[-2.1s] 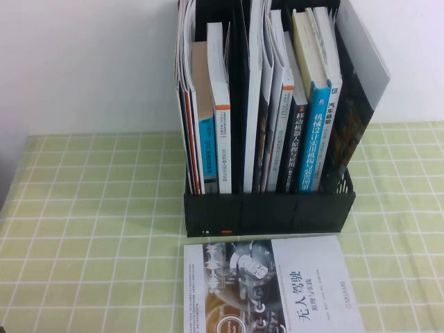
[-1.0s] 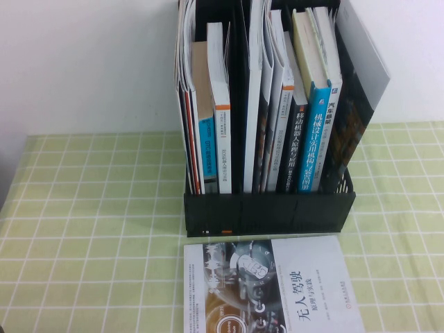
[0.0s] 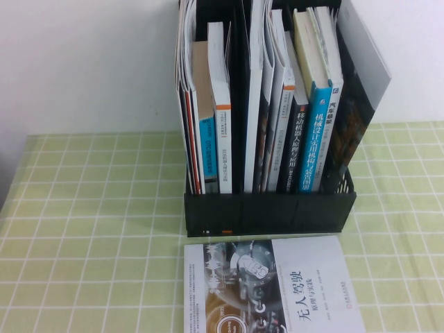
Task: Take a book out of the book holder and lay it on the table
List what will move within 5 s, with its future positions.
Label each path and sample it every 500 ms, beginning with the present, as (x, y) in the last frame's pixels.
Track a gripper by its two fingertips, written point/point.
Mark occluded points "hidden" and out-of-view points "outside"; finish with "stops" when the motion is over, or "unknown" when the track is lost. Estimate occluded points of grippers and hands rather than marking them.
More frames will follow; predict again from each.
thin grey robotics brochure: (354, 99) (354, 99) (354, 99) (354, 99) (354, 99) (352, 97) (351, 77) (344, 38) (301, 82) (273, 192) (270, 237)
robot's left gripper: outside outside (146, 171)/(146, 171) (317, 52)/(317, 52) (369, 46)/(369, 46) (356, 56)/(356, 56) (347, 58)/(347, 58) outside outside outside (44, 206)/(44, 206)
robot's right gripper: outside outside outside outside (424, 120)/outside (364, 116)/(391, 107) (337, 75)/(340, 74) outside (340, 29)/(340, 27) (296, 195)/(296, 193) (237, 277)/(237, 276)

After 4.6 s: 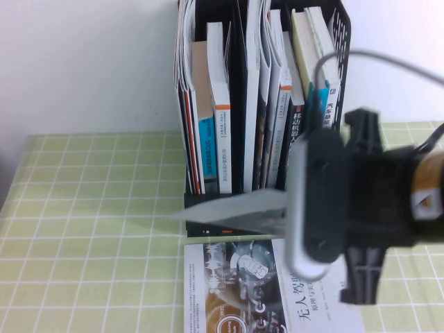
thin grey robotics brochure: (267, 214) (271, 243) (275, 272) (277, 290) stops
robot's left gripper: outside (45, 201)/(45, 201) (45, 199)/(45, 199) (58, 212)/(58, 212) (147, 238)/(147, 238) (171, 230)/(171, 230) (171, 228)/(171, 228) (48, 212)/(48, 212) (14, 321)/(14, 321) outside outside
robot's right gripper: (285, 208)/(285, 206) (227, 299)/(227, 298) outside/(222, 309) outside (404, 295)/(404, 295) outside stops

